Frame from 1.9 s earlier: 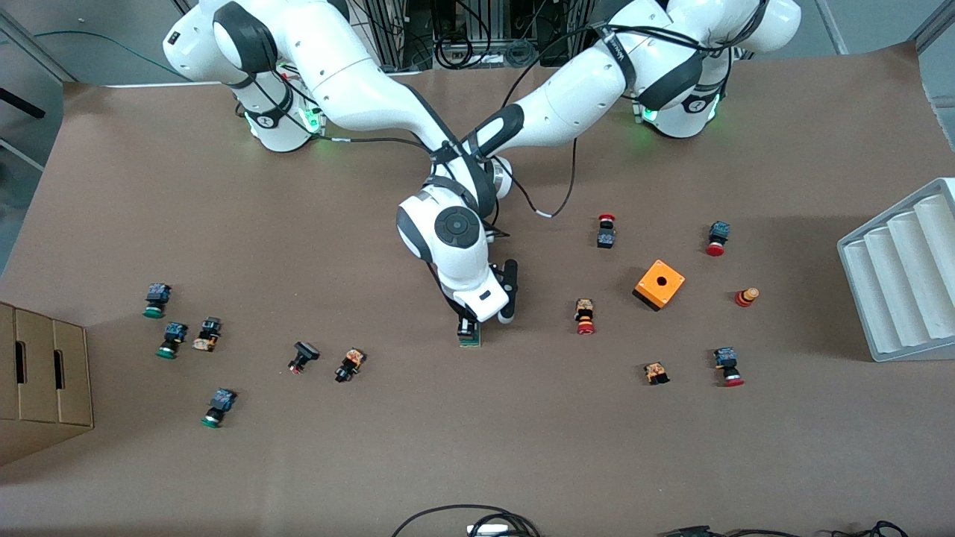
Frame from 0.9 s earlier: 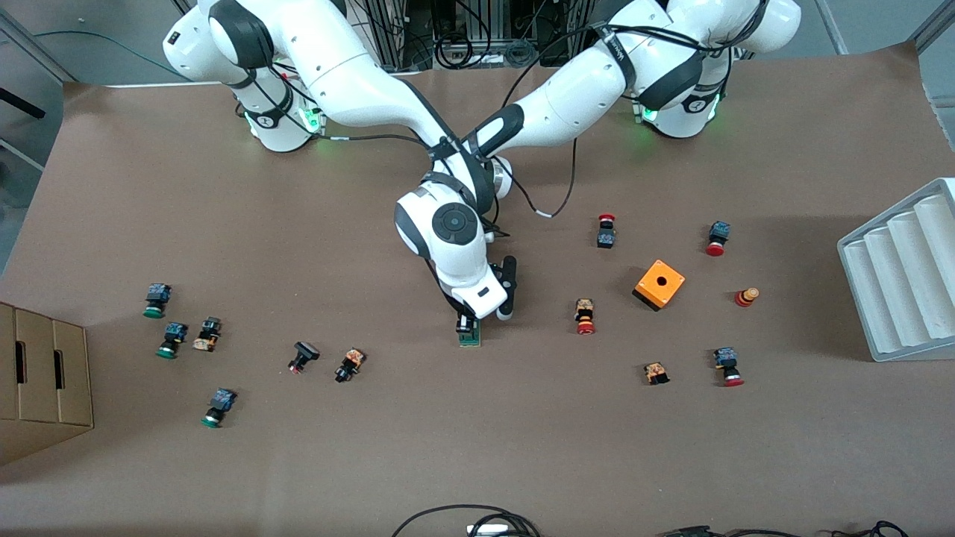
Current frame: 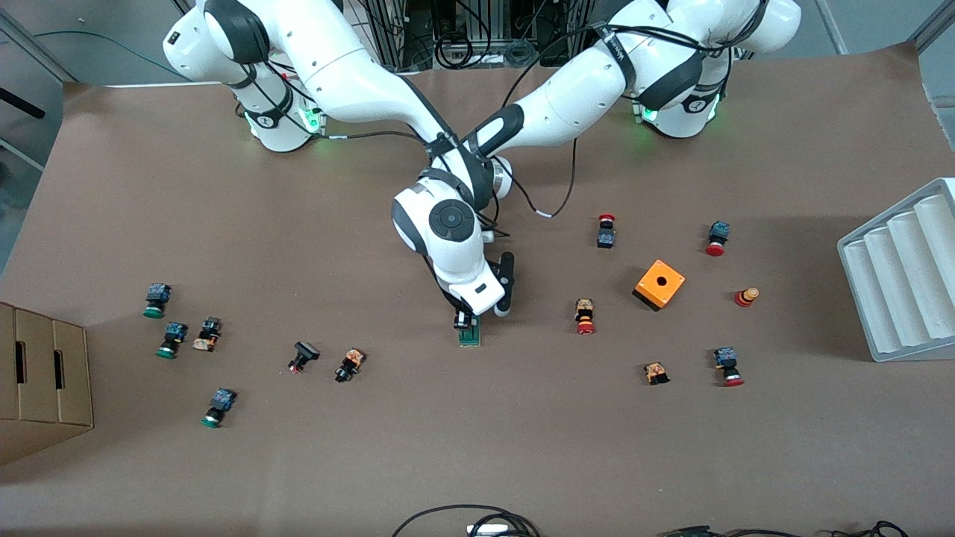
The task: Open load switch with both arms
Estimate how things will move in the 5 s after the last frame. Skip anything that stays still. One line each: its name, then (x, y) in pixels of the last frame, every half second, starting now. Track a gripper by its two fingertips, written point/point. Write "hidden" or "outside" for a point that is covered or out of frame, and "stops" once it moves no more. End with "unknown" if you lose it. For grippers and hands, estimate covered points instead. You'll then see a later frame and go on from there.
robot's right gripper: (468, 325)/(471, 305) (468, 322)/(470, 302) (469, 317)/(471, 298) (470, 316)/(472, 297) (469, 312)/(472, 293) (467, 310)/(470, 291) stops

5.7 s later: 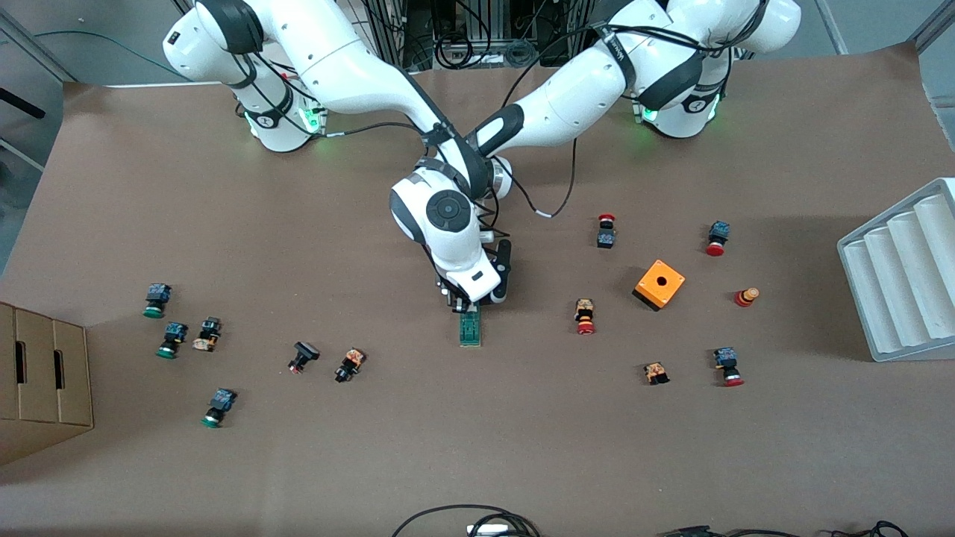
robot's left gripper: (454, 309)/(490, 307) (453, 308)/(490, 307) (453, 309)/(490, 307) (452, 308)/(489, 307) (451, 305)/(488, 303) (452, 290)/(489, 287) (467, 279)/(503, 274) (472, 273)/(505, 267) (477, 272)/(509, 272) (479, 264)/(516, 270) (500, 265)/(545, 275)
robot's right gripper: (467, 303)/(468, 296) (467, 304)/(468, 297) (467, 304)/(468, 297) (467, 311)/(470, 292) (465, 321)/(472, 284) (446, 335)/(459, 295) (394, 343)/(419, 301) (347, 353)/(384, 313) (272, 371)/(318, 334) (225, 368)/(275, 339) (168, 359)/(219, 342)

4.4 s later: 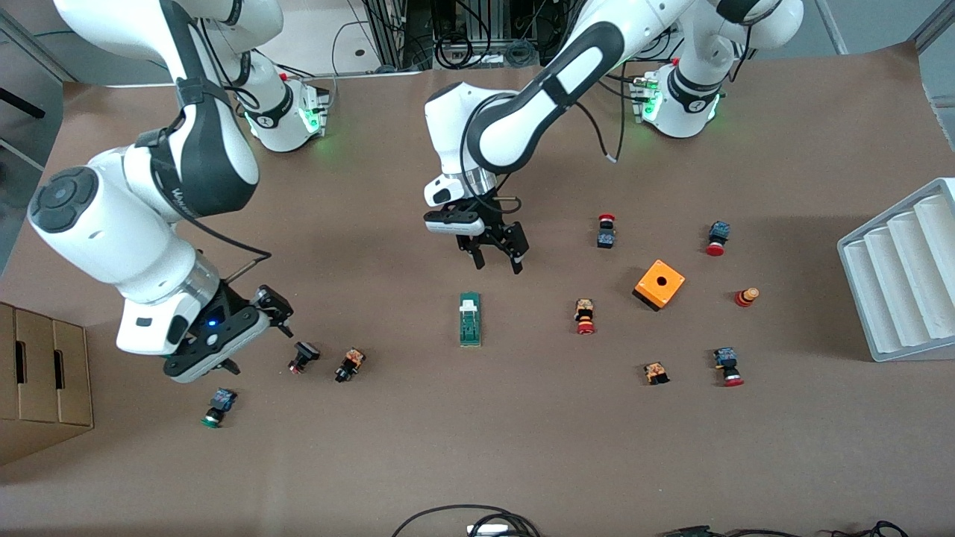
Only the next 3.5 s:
robot's left gripper: (485, 270)/(519, 274) (491, 265)/(533, 274) (534, 253)/(582, 268) (631, 258)/(691, 271) (718, 264)/(780, 276) (777, 243)/(839, 247) stops
robot's right gripper: (238, 369)/(287, 336) (187, 361)/(237, 341) (132, 360)/(189, 343) (94, 325)/(154, 309) (87, 306)/(147, 291) (97, 308)/(155, 292) stops

